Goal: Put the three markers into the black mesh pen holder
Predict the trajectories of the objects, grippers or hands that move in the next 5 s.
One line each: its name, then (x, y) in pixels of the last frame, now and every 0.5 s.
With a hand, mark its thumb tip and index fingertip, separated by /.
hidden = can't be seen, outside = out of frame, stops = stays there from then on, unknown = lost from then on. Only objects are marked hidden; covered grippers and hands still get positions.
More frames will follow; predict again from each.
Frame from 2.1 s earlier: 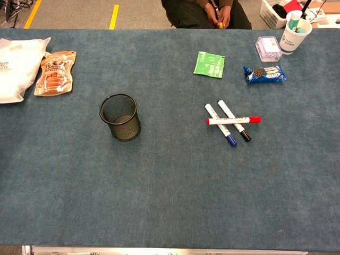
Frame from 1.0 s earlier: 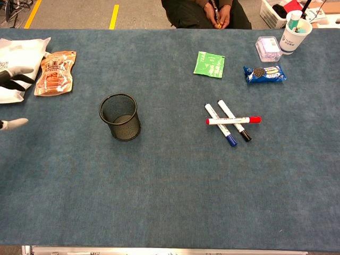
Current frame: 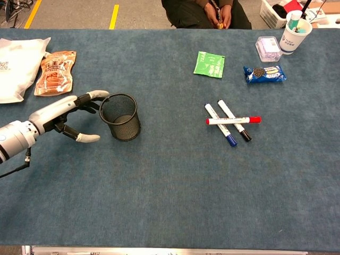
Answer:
black mesh pen holder: (121, 117) (121, 117) (121, 117) (123, 114) (122, 108) (118, 105) (113, 109) (113, 111) (112, 111) stops
red-capped marker: (234, 121) (234, 121) (234, 121) (234, 121) (234, 121) (234, 121) (234, 121) (234, 121) (234, 121) (234, 121) (232, 113)
left robot hand: (100, 138)/(109, 94) (110, 132)/(118, 91) (120, 131)/(125, 94) (123, 130)/(121, 92) (121, 126)/(122, 83) (117, 125)/(119, 80) (111, 129)/(115, 84) (111, 131)/(115, 86) (110, 131)/(114, 86) stops
right robot hand: outside outside outside outside outside (261, 109)/(251, 89) (232, 117)/(225, 103) (222, 125)/(215, 117) (218, 125)/(214, 117) (216, 126)/(210, 118) (216, 120)/(211, 114)

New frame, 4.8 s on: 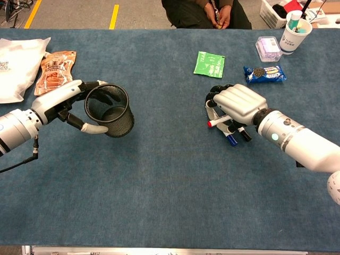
black mesh pen holder: (109, 110) (111, 109) (130, 111) (145, 106) (149, 103) (144, 99) (136, 93) (133, 97) (130, 99) (129, 100) (127, 99)
red-capped marker: (233, 116) (232, 108) (195, 60) (141, 50) (130, 69) (133, 88) (133, 95) (131, 100) (129, 102) (127, 103) (126, 103)
left robot hand: (108, 130)/(111, 85) (109, 129)/(112, 84) (127, 129)/(131, 86) (141, 124)/(144, 81) (145, 119)/(146, 78) (141, 115)/(143, 73) (133, 111)/(136, 68) (129, 116)/(134, 71) (127, 117)/(132, 73) (125, 118)/(130, 74) (124, 117)/(129, 73)
right robot hand: (217, 124)/(212, 119) (215, 114)/(210, 107) (189, 56)/(184, 43) (136, 43)/(129, 25) (123, 63)/(116, 49) (142, 71)/(119, 19) (215, 84)/(200, 53) (248, 119)/(234, 104) (247, 134)/(233, 122) (241, 138)/(228, 129) (235, 136)/(223, 128)

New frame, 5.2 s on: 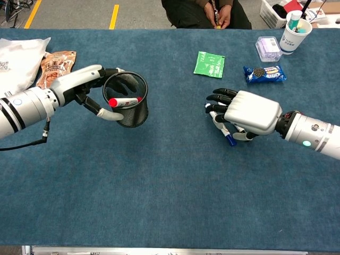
black mesh pen holder: (126, 99) (125, 98) (125, 98) (125, 98) (125, 97) (130, 96) (138, 97) (140, 95) (135, 93) (130, 93) (128, 94)
red-capped marker: (125, 102) (124, 101) (123, 101) (123, 100) (123, 99) (129, 98) (136, 99) (139, 97) (136, 96) (127, 96) (124, 97)
blue-capped marker: (221, 125) (219, 125) (221, 124) (222, 119) (219, 103) (197, 70) (166, 44) (141, 63) (139, 84) (138, 93) (134, 95)
black-capped marker: (234, 121) (236, 120) (237, 120) (242, 118) (248, 117) stops
left robot hand: (123, 117)/(128, 73) (122, 117)/(127, 73) (122, 117)/(126, 73) (122, 116)/(126, 72) (122, 114)/(126, 71) (127, 113)/(131, 70) (133, 115)/(139, 71) (136, 113)/(140, 69) (132, 110)/(136, 66) (127, 111)/(131, 67) (124, 112)/(129, 68)
right robot hand: (233, 135)/(222, 128) (228, 135)/(218, 130) (227, 134)/(219, 130) (225, 128)/(219, 124) (220, 113)/(215, 106) (202, 76)/(194, 65) (170, 48)/(164, 36) (143, 68)/(135, 49) (153, 81)/(133, 37) (207, 68)/(190, 34) (255, 99)/(242, 84)

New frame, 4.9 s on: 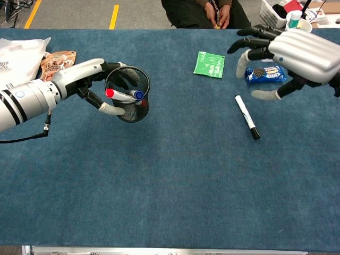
black mesh pen holder: (129, 94) (126, 94) (126, 95) (126, 95) (124, 95) (125, 94) (128, 93) (134, 94) (137, 94) (134, 94) (133, 103)
red-capped marker: (124, 97) (122, 98) (122, 99) (122, 98) (120, 98) (121, 97) (123, 96) (129, 97) (131, 97) (130, 98) (130, 108)
blue-capped marker: (134, 95) (133, 96) (133, 96) (133, 96) (131, 96) (131, 95) (135, 94) (141, 95) (143, 95) (142, 95) (141, 105)
black-capped marker: (248, 117) (248, 117) (247, 117) (246, 117) (248, 116) (239, 100) (208, 71) (163, 37) (142, 63) (135, 94) (134, 103)
left robot hand: (125, 112)/(130, 67) (123, 112)/(127, 68) (123, 113)/(128, 69) (123, 113)/(127, 69) (121, 113)/(125, 69) (122, 112)/(126, 68) (125, 111)/(129, 67) (130, 112)/(135, 68) (132, 112)/(138, 67) (130, 112)/(135, 68) (129, 120)/(134, 78)
right robot hand: (252, 94)/(239, 77) (268, 121)/(256, 110) (264, 127)/(253, 120) (255, 128)/(244, 122) (252, 128)/(244, 123) (239, 112)/(234, 106) (209, 81)/(204, 71) (165, 40)/(160, 25) (142, 65)/(138, 52) (142, 74)/(122, 10) (199, 33)/(187, 0)

